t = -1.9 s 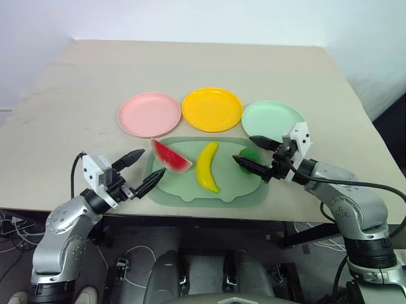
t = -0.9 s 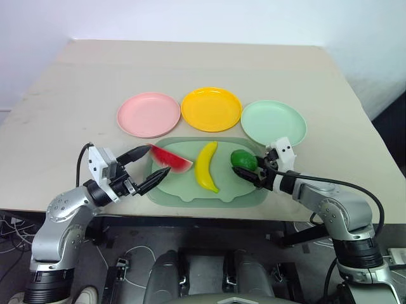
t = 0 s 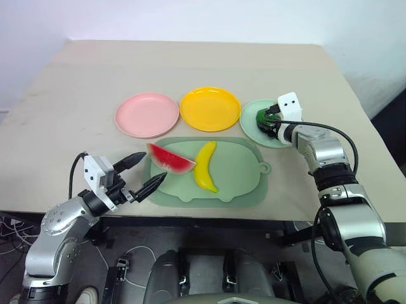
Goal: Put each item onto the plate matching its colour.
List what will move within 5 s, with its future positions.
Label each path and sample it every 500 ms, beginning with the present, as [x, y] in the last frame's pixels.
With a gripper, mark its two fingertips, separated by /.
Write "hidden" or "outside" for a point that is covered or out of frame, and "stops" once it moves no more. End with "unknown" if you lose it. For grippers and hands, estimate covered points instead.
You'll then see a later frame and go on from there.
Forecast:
yellow banana: [203, 167] [203, 167] [203, 167] [203, 166] [203, 166] [204, 167] [214, 163] [204, 115] [200, 116] [197, 117] [196, 118]
left gripper: [147, 153]/[167, 172] [145, 150]/[166, 169] [147, 148]/[167, 168] [149, 148]/[169, 168] [150, 148]/[170, 167] [152, 147]/[172, 167] [152, 146]/[172, 165] [151, 146]/[171, 165] [147, 146]/[168, 165] [144, 147]/[166, 166] [140, 147]/[163, 166]
right gripper: [258, 124]/[267, 111] [236, 131]/[254, 120] [211, 143]/[229, 138] [195, 148]/[211, 144] [191, 151]/[204, 146] [190, 155]/[203, 149] [196, 155]/[206, 149] [187, 106]/[197, 100] [178, 101]/[193, 94] [170, 96]/[188, 87] [172, 115]/[190, 103]

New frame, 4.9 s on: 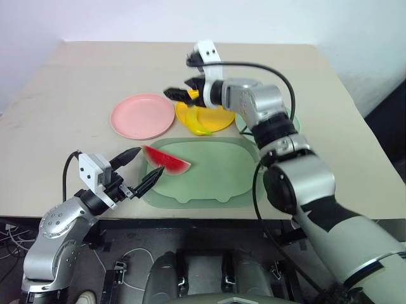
green lime: hidden [265, 117] [265, 117] [265, 117] [265, 117] [265, 117] hidden [265, 117] hidden hidden [259, 133]
yellow banana: [195, 117] [195, 126] [194, 130] [195, 130] [194, 130] [194, 129] [197, 117] [201, 111] [203, 118] [204, 124] [205, 127]
watermelon slice: [166, 161] [165, 161] [165, 161] [165, 161] [165, 161] [164, 161] [164, 161] [164, 161] [165, 165] [167, 168] [169, 169]
left gripper: [141, 148]/[164, 166] [141, 150]/[163, 168] [141, 152]/[163, 171] [141, 153]/[163, 172] [141, 152]/[164, 171] [142, 151]/[165, 169] [143, 150]/[167, 168] [142, 151]/[166, 170] [140, 156]/[163, 174] [137, 155]/[162, 171] [137, 145]/[165, 158]
right gripper: [164, 92]/[185, 82] [172, 139]/[189, 126] [170, 149]/[185, 136] [166, 145]/[183, 133] [171, 139]/[189, 129] [179, 131]/[196, 124] [182, 121]/[197, 114] [188, 112]/[203, 106] [184, 97]/[203, 91] [185, 109]/[204, 102] [194, 135]/[213, 124]

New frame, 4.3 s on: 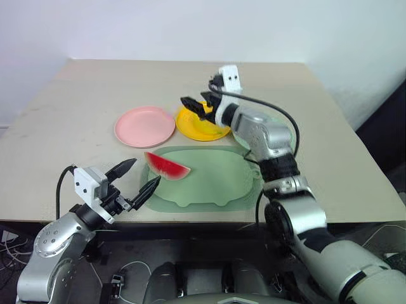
green lime: hidden hidden [259, 133] [259, 133] [259, 133] [259, 133] [268, 127] [269, 126] [269, 125] stops
yellow banana: [204, 123] [205, 126] [205, 128] [206, 128] [206, 128] [206, 129] [212, 122] [212, 121] [211, 119] stops
watermelon slice: [166, 167] [168, 169] [169, 170] [170, 170] [170, 170] [170, 170] [174, 165] [174, 163] [174, 160] [175, 159] [176, 156]
left gripper: [136, 158]/[160, 176] [137, 149]/[164, 164] [138, 141]/[167, 152] [144, 149]/[172, 156] [151, 151]/[177, 157] [158, 148]/[185, 154] [153, 150]/[180, 156] [162, 145]/[188, 149] [161, 151]/[186, 153] [160, 156]/[182, 157] [163, 159]/[182, 163]
right gripper: [181, 98]/[200, 93] [190, 125]/[210, 115] [199, 149]/[218, 135] [204, 157]/[220, 140] [209, 157]/[225, 140] [214, 154]/[230, 137] [213, 156]/[228, 139] [216, 156]/[231, 139] [218, 155]/[233, 138] [219, 153]/[235, 137] [222, 147]/[240, 132]

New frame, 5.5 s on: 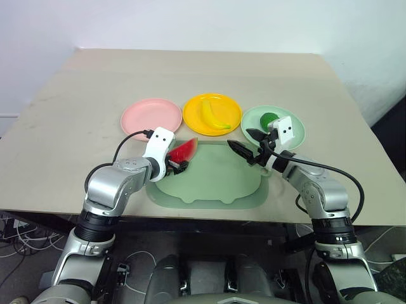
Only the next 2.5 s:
watermelon slice: [181, 153] [166, 141] [149, 131] [136, 101] [144, 113] [146, 118]
left gripper: [169, 156]/[188, 163] [158, 151]/[174, 156] [143, 143]/[159, 148] [133, 113]/[150, 114] [132, 117]/[156, 118] [134, 137]/[160, 144]

